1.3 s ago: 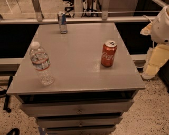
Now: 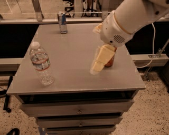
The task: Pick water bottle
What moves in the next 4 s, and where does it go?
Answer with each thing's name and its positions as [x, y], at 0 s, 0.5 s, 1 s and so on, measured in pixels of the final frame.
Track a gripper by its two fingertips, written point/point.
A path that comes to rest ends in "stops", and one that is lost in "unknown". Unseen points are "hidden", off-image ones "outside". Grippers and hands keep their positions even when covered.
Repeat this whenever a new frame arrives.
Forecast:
clear plastic water bottle: [42, 64] [42, 64] [42, 64] [42, 64] [42, 64] [42, 64] [43, 64] [45, 63] [51, 53]
robot gripper: [93, 73]/[94, 31] [91, 72]/[92, 31] [83, 72]/[87, 31] [57, 65]/[68, 28] [43, 66]/[55, 33] [35, 71]/[45, 42] [33, 71]/[41, 48] [34, 67]/[40, 51] [42, 55]/[48, 42]

